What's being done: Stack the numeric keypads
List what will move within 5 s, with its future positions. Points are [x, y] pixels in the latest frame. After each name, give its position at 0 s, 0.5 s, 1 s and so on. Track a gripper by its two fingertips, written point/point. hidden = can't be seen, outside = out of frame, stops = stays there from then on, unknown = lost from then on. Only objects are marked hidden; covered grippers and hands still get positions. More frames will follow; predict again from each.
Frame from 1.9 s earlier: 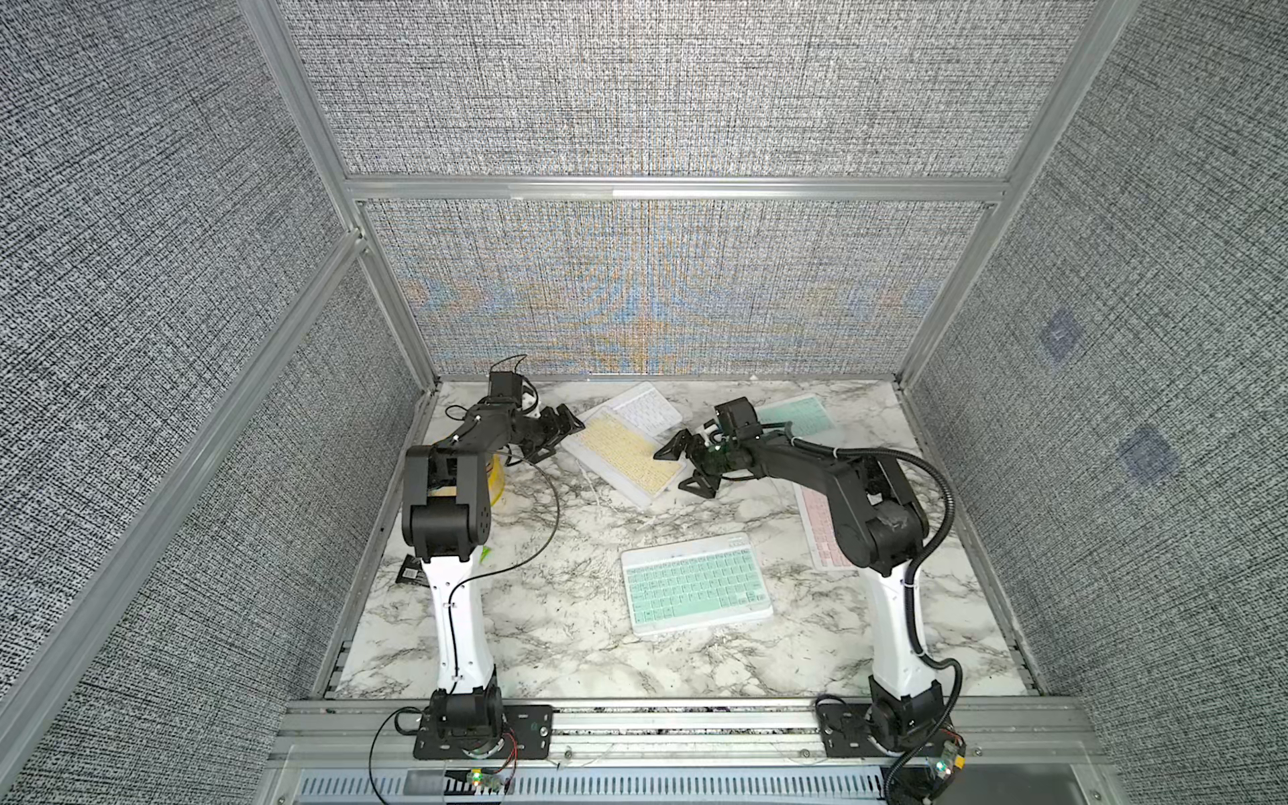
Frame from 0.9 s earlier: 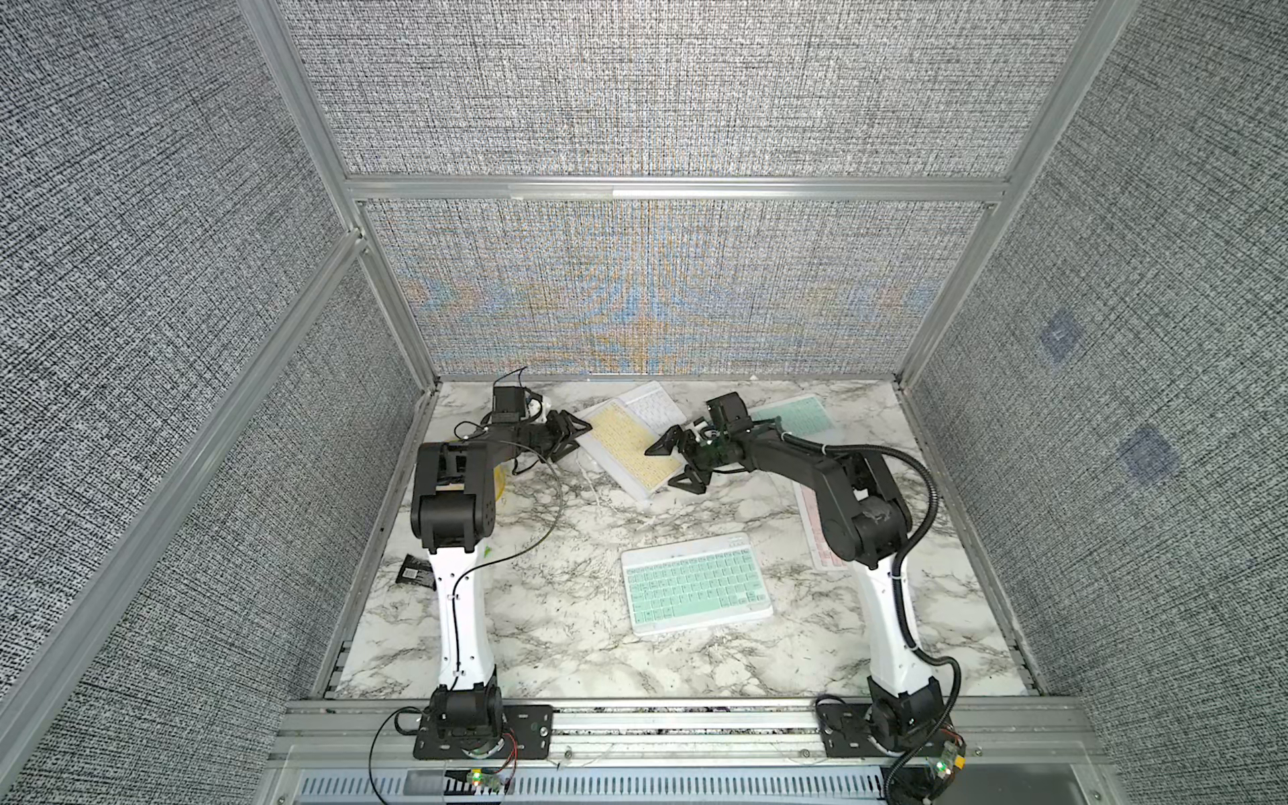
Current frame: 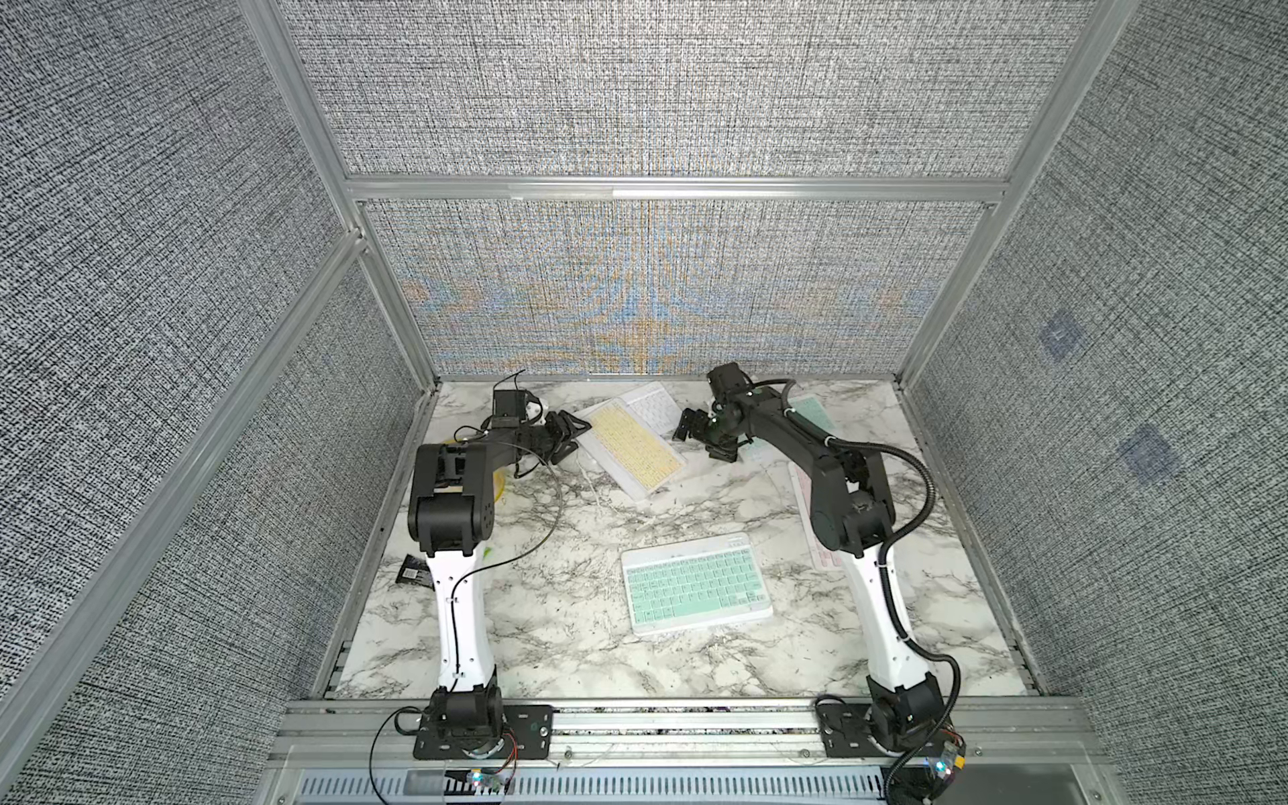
yellow keyboard: [632, 447] [620, 451] [608, 453] [606, 446] [598, 430] [584, 396] [573, 380] [579, 377] [607, 376] [645, 405] [678, 497]
left gripper: [592, 425]/[578, 447] [592, 429]/[574, 453] [588, 433]/[567, 457] [584, 431]/[569, 448] [577, 416]/[565, 431] [565, 382]/[555, 397] [557, 369]/[550, 385] [558, 370]/[554, 386] [573, 366]/[564, 388] [588, 390]/[570, 415] [604, 449]/[571, 475]
right gripper: [674, 435]/[708, 455] [622, 437]/[656, 449] [610, 439]/[644, 453] [608, 440]/[641, 456] [642, 413]/[667, 441] [630, 397]/[642, 433] [614, 394]/[624, 431] [613, 399]/[627, 426] [633, 396]/[646, 420] [676, 414]/[689, 434] [716, 489]/[727, 496]

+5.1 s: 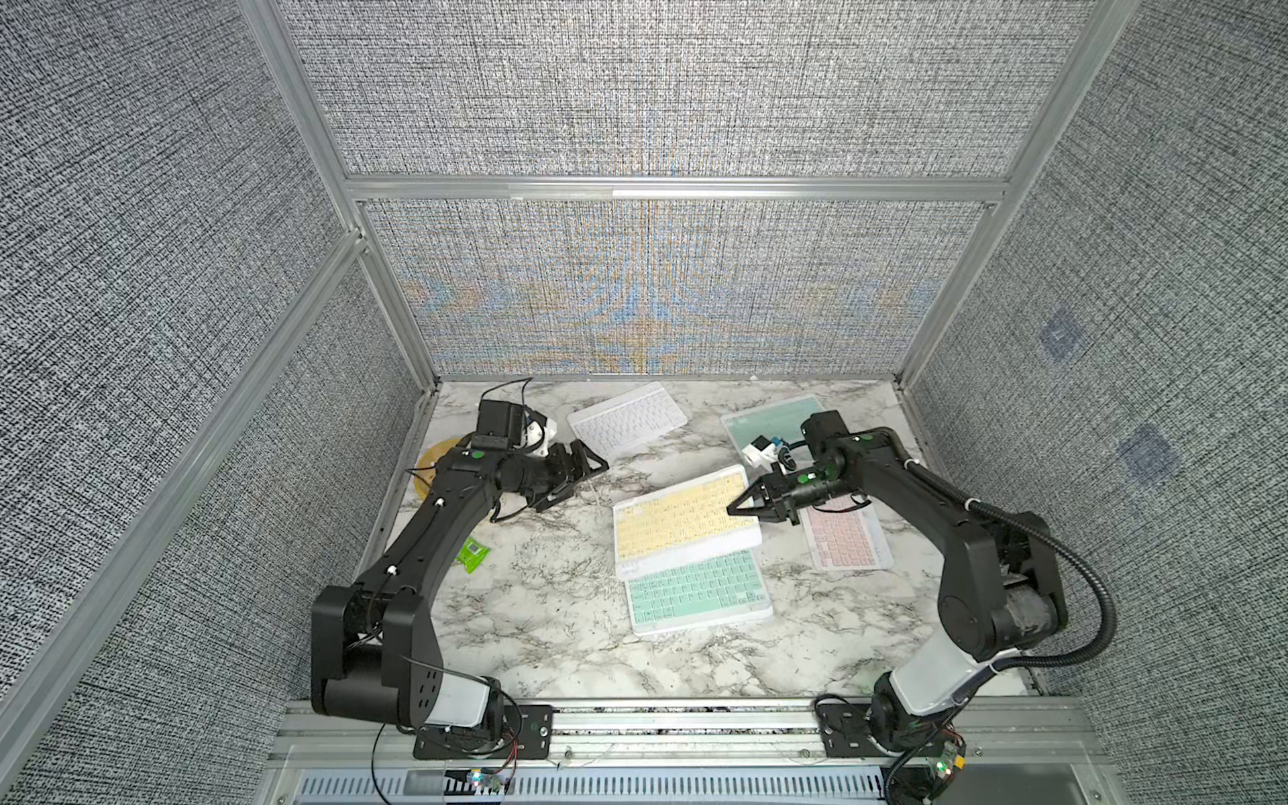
yellow keyboard: [686, 521] [690, 551] [690, 557] [692, 563] stops
left gripper: [608, 465]/[571, 491] [610, 485]/[574, 516] [610, 487]/[574, 519] [612, 489]/[576, 521] [616, 501]/[582, 531] [632, 537]/[592, 568] [649, 549]/[606, 578] [668, 557]/[620, 581] [669, 546]/[614, 571] [643, 490]/[587, 508] [618, 455]/[570, 478]
right gripper: [727, 509]/[737, 513] [728, 535]/[738, 539] [727, 543]/[737, 545] [731, 543]/[741, 547] [751, 543]/[761, 553] [747, 537]/[785, 557] [730, 550]/[775, 566] [721, 552]/[767, 566] [722, 552]/[770, 562] [714, 477]/[757, 485] [686, 454]/[723, 465]

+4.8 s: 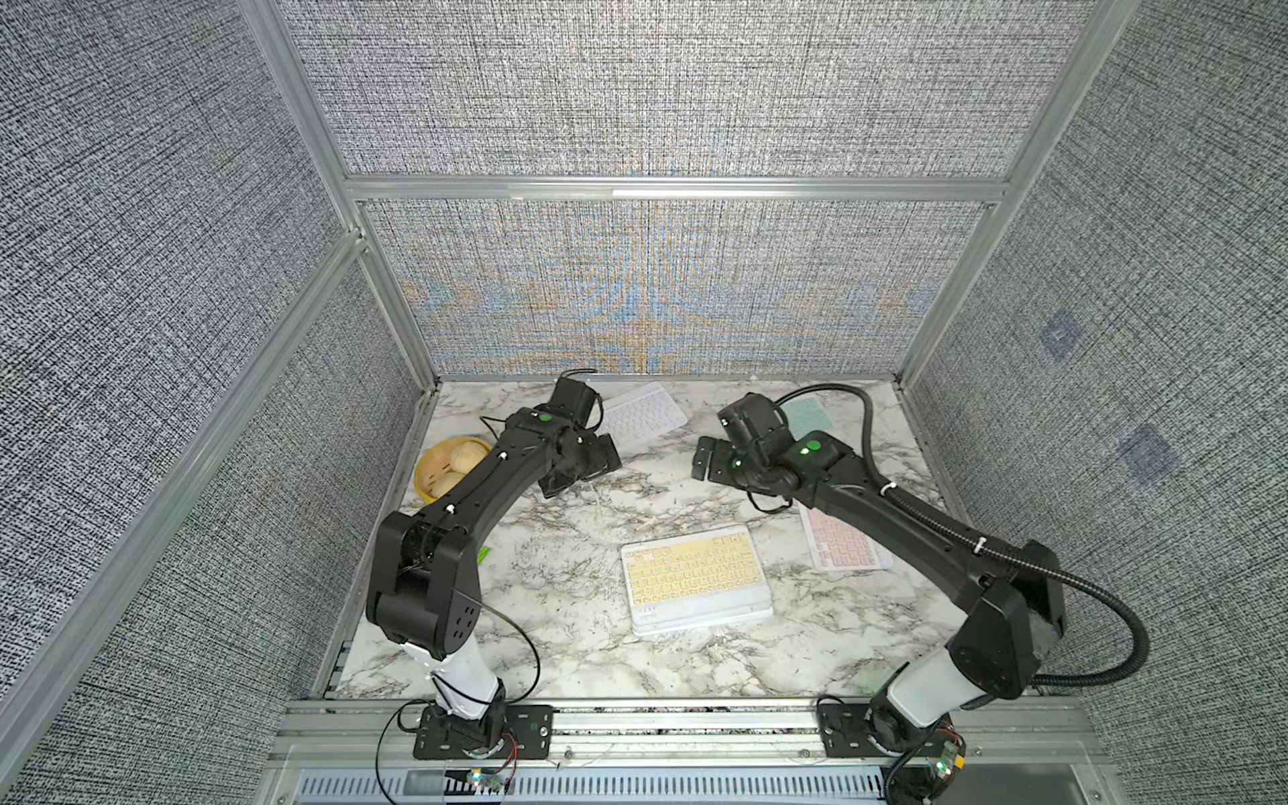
white keyboard: [628, 423] [628, 423] [628, 423] [628, 423] [628, 425] [628, 426] [623, 443] [636, 473] stops
left gripper: [620, 465]/[570, 487] [617, 443]/[570, 468] [614, 421]/[570, 449] [620, 419]/[576, 451] [618, 419]/[574, 455] [615, 412]/[570, 448] [609, 420]/[565, 450] [614, 450]/[573, 480] [617, 460]/[578, 490] stops
right gripper: [692, 475]/[732, 485] [678, 430]/[712, 443] [664, 384]/[692, 400] [660, 400]/[690, 415] [652, 409]/[680, 423] [649, 415]/[680, 428] [642, 455]/[680, 461] [654, 483]/[696, 490] [661, 468]/[700, 479] [659, 458]/[697, 469] [655, 456]/[692, 467]

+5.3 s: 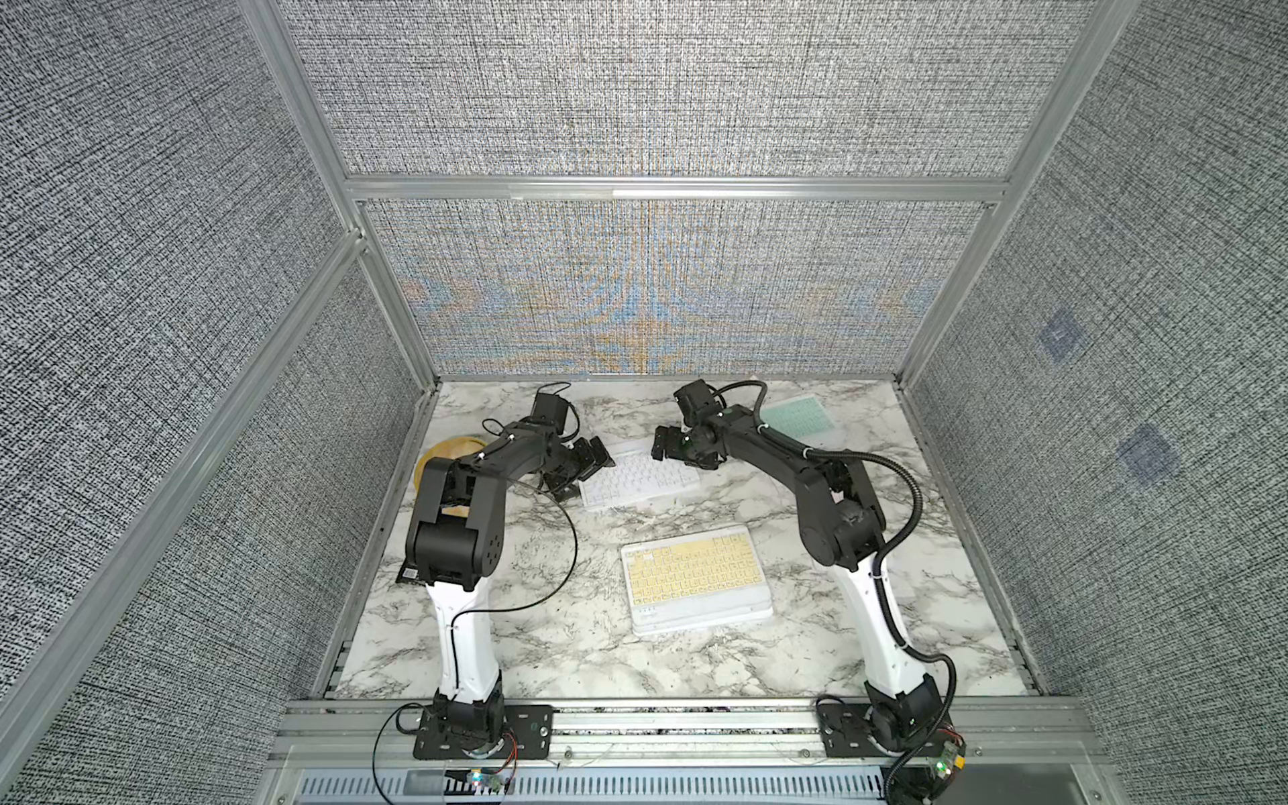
white keyboard: [638, 473] [563, 481] [560, 481] [560, 481] [578, 483] [602, 485] [625, 487] stops
left gripper: [614, 463]/[578, 495] [634, 437]/[610, 473] [590, 435]/[553, 467] [558, 431]/[518, 459] [565, 440]/[526, 468] [583, 451]/[545, 481] [600, 463]/[564, 494] stops
right gripper: [652, 455]/[688, 465] [624, 457]/[658, 475] [636, 465]/[674, 483] [644, 473]/[684, 491] [649, 477]/[689, 493] [652, 479]/[694, 493] [655, 481]/[698, 493] [652, 487]/[695, 498] [647, 481]/[687, 490] [645, 472]/[682, 482] [648, 459]/[682, 478]

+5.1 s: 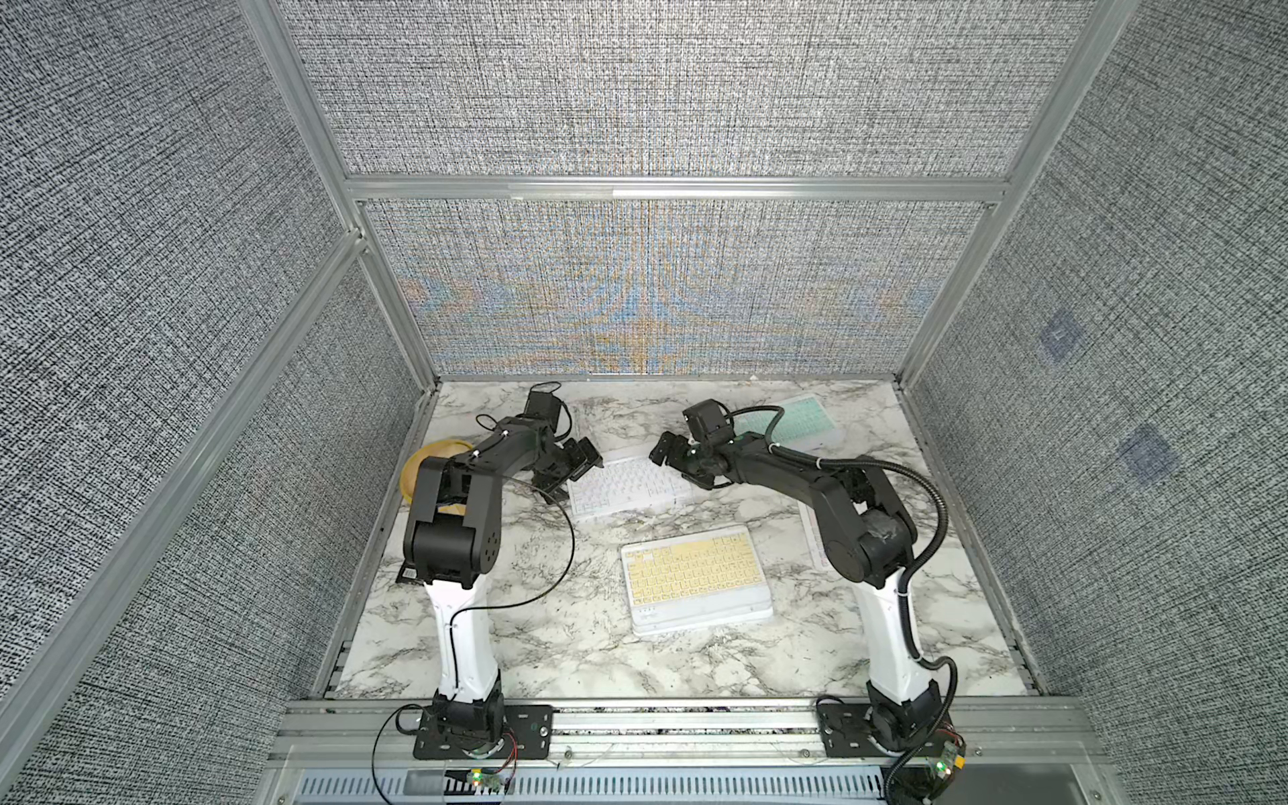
white keyboard: [630, 483] [654, 466] [670, 458] stops
left gripper: [602, 463]/[567, 497] [623, 458]/[595, 495] [630, 460]/[602, 497] [630, 451]/[600, 485] [633, 441]/[603, 475] stops
right gripper: [648, 457]/[682, 477] [621, 446]/[640, 470] [644, 409]/[672, 430] [670, 411]/[704, 427] [677, 416]/[711, 430] [669, 438]/[706, 450] [666, 440]/[704, 453] [669, 429]/[706, 445] stops

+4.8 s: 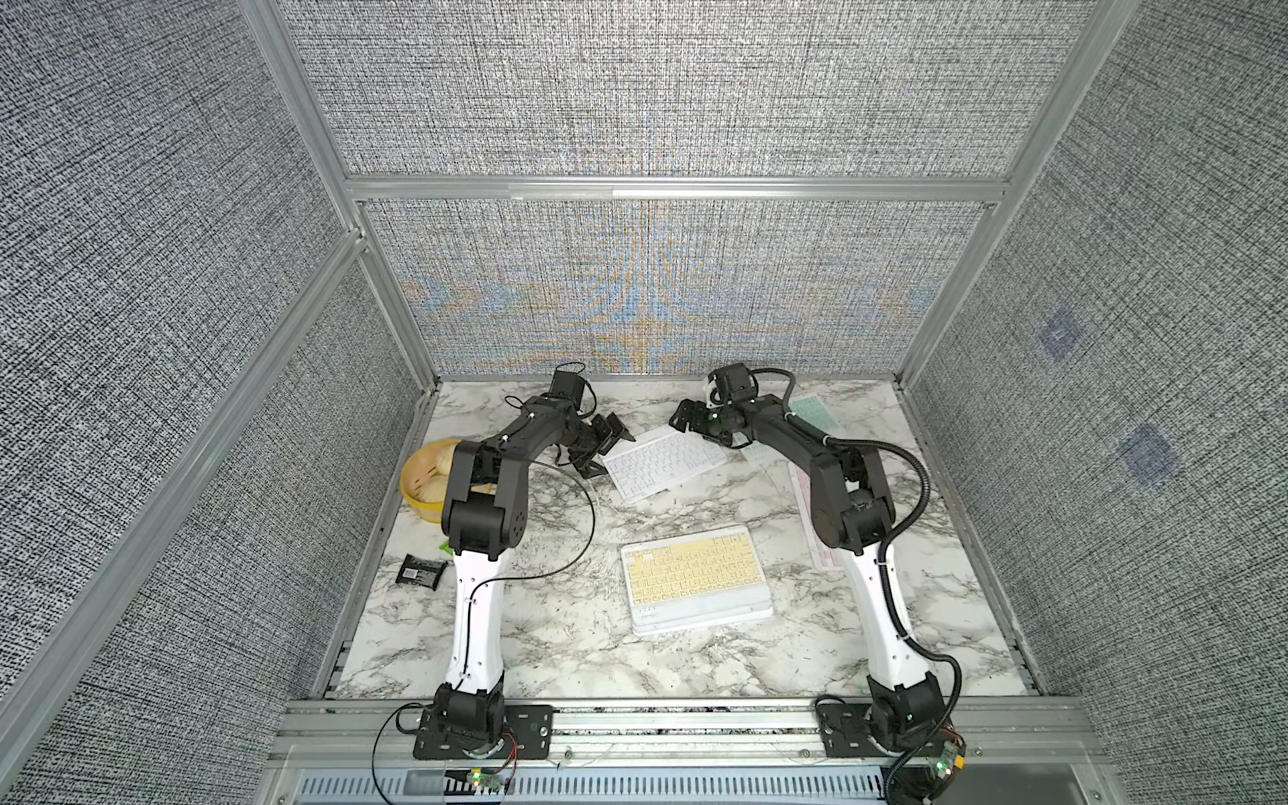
white keyboard: [664, 459] [666, 454] [669, 450] [671, 442] [676, 432] [674, 437] [670, 439] [661, 433] [657, 435] [659, 452] [662, 521]
left gripper: [636, 439]/[606, 473] [636, 431]/[607, 464] [636, 423]/[608, 455] [636, 410]/[611, 442] [637, 396]/[618, 428] [644, 412]/[618, 444] [648, 422]/[616, 455] [637, 411]/[604, 443] [630, 412]/[598, 441] [631, 430]/[598, 451] [640, 495]/[608, 515]
right gripper: [668, 423]/[704, 439] [670, 418]/[703, 435] [671, 414]/[700, 433] [668, 411]/[694, 432] [676, 407]/[699, 429] [675, 408]/[695, 432] [677, 408]/[696, 434] [689, 405]/[712, 433] [697, 410]/[723, 439] [698, 429]/[726, 456] [731, 465]/[761, 489]

